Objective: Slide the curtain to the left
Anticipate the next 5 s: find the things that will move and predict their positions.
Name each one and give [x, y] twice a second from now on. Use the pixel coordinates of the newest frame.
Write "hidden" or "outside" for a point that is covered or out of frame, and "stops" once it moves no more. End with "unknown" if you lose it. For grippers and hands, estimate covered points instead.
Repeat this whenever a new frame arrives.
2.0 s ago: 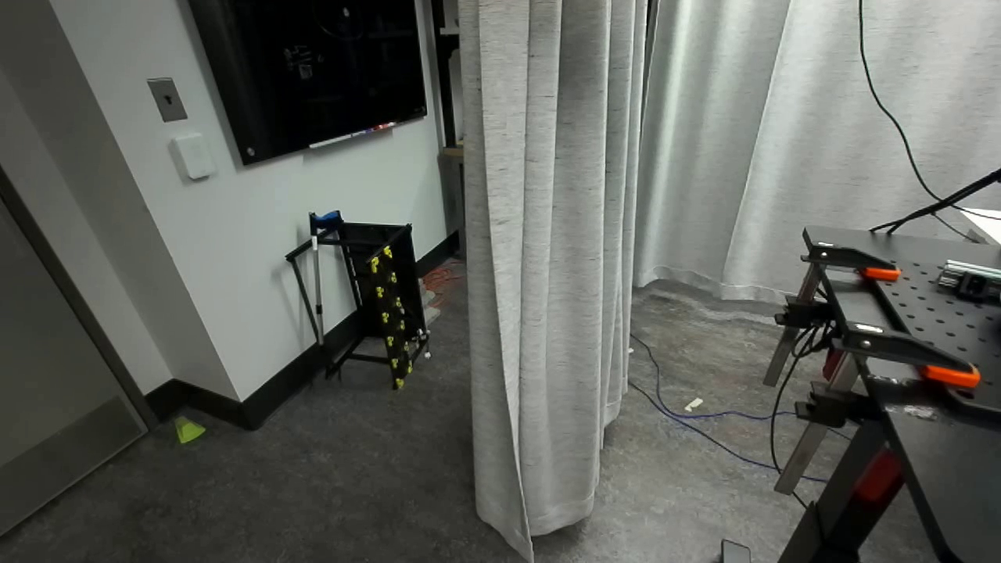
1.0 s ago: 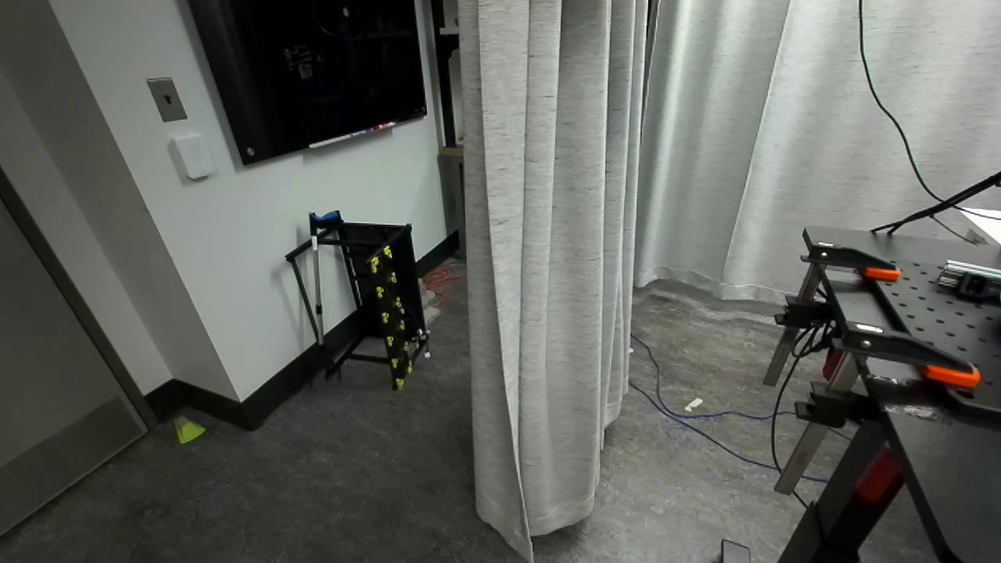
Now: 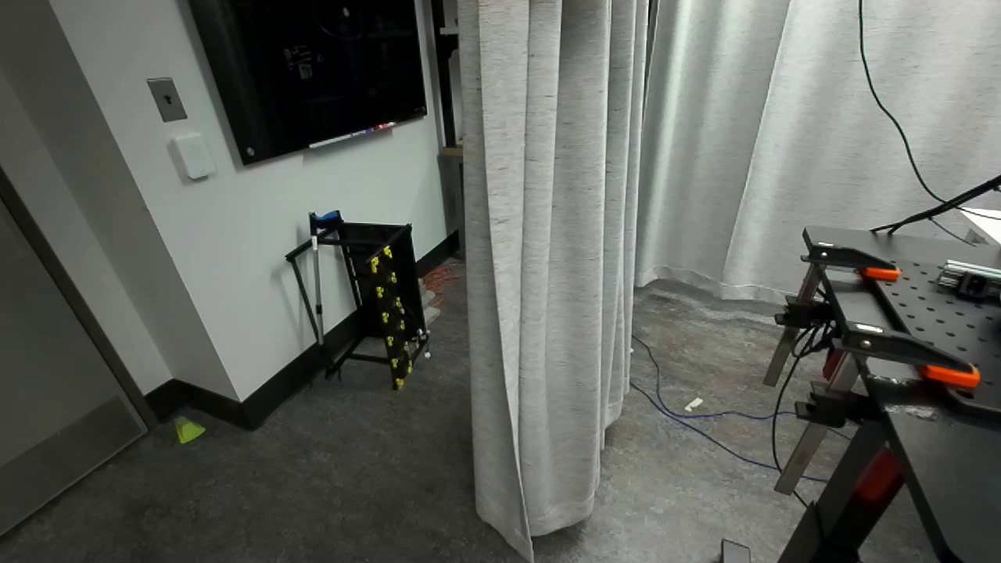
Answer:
gray curtain: [549, 258] [547, 257] [546, 257] [538, 255] [507, 253] [477, 252] [447, 250] [406, 247] [362, 253] [326, 267] [311, 272]

